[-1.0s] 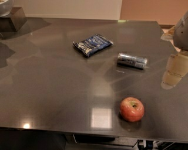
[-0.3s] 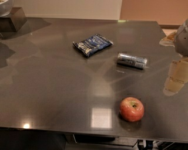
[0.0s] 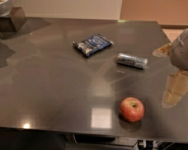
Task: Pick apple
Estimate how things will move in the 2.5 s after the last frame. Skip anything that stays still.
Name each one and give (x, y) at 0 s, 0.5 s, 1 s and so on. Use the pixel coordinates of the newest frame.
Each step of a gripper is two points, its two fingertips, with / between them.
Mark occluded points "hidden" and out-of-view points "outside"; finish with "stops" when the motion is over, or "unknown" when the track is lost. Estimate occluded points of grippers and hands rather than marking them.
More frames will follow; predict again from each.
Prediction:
robot gripper: (153, 54)/(166, 107) (142, 68)/(159, 122) (134, 77)/(152, 131) (127, 83)/(146, 137) (124, 91)/(139, 133) (125, 94)/(134, 123)

